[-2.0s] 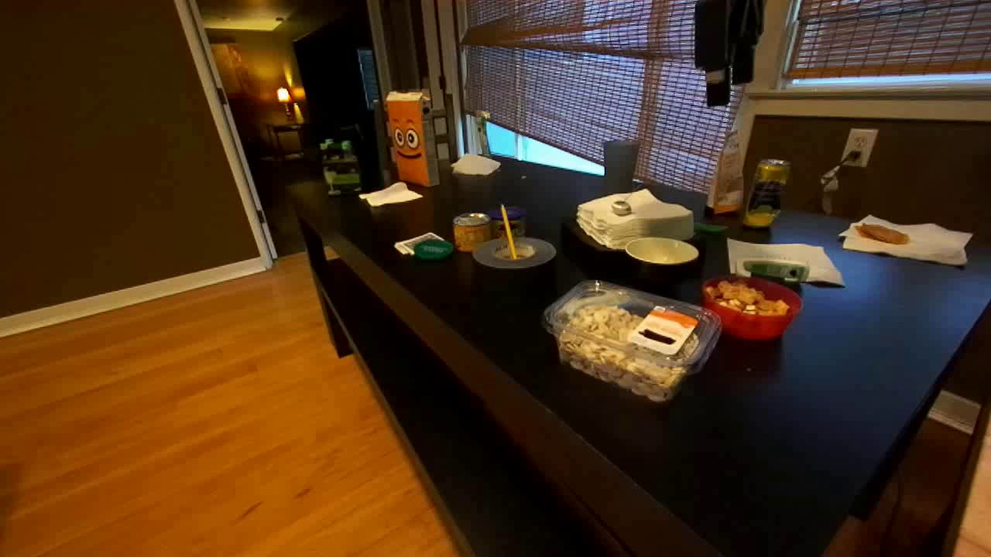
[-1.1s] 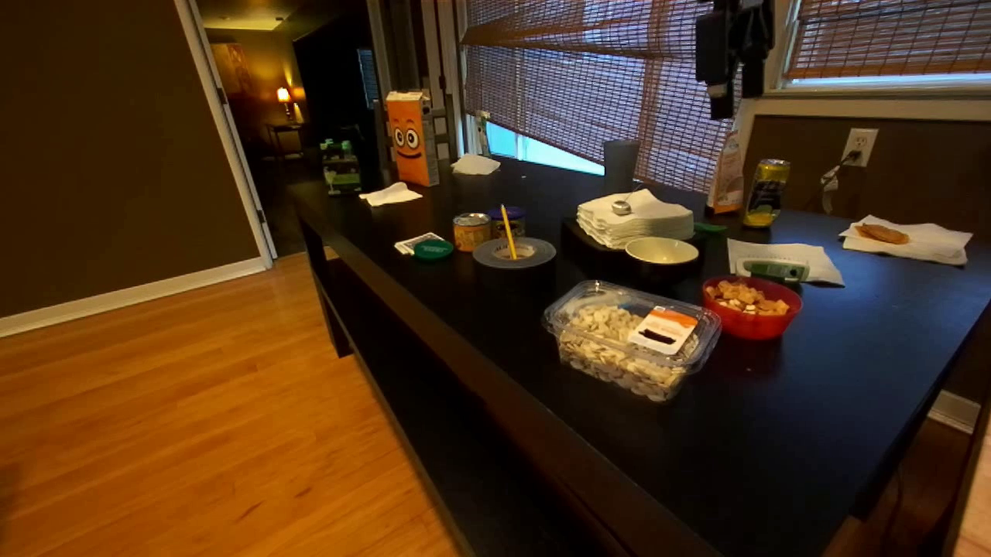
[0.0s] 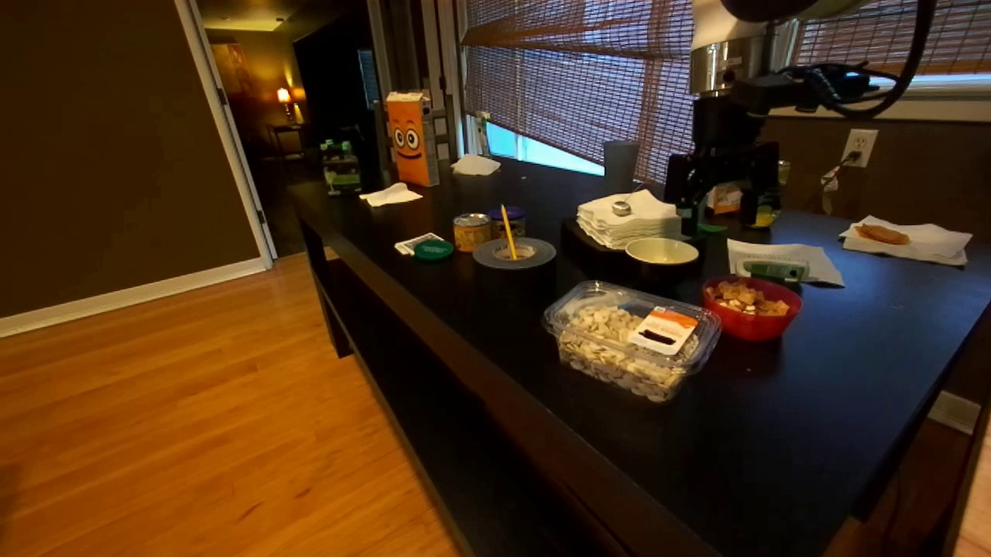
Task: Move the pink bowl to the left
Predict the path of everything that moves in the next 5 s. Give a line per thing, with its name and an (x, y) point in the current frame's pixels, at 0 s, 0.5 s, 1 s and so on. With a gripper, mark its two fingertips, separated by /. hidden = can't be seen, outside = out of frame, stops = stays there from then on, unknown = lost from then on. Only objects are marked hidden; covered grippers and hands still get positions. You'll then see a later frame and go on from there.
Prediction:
pink bowl with cereal: (751, 308) (751, 308) (751, 308) (751, 308) (751, 308) (751, 308) (750, 309) (746, 303) (751, 285) (756, 267) (738, 257)
gripper: (745, 224)/(691, 235) (738, 230)/(680, 240) (743, 259)/(680, 266) (729, 295)/(692, 299) (717, 301)/(691, 303) (715, 303)/(697, 305) (709, 304)/(707, 304) (703, 297)/(701, 297) (717, 285)/(715, 285) (714, 276)/(712, 277) (702, 265)/(700, 266)

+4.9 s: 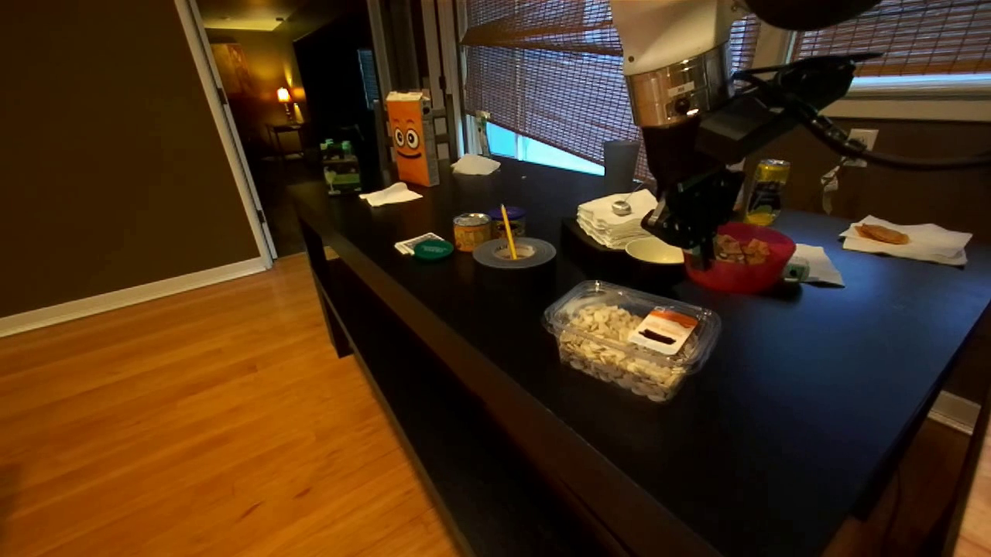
pink bowl with cereal: (739, 257) (731, 256) (648, 237) (573, 233) (528, 250) (518, 270) (518, 289) stops
gripper: (702, 265)/(700, 266) (699, 265)/(697, 267) (630, 254)/(629, 256) (556, 241)/(555, 243) (516, 263)/(516, 265) (510, 285)/(510, 286) (510, 305)/(510, 306) (513, 310)/(512, 312) (514, 306)/(511, 316) (502, 278)/(489, 309) (530, 238)/(504, 270)

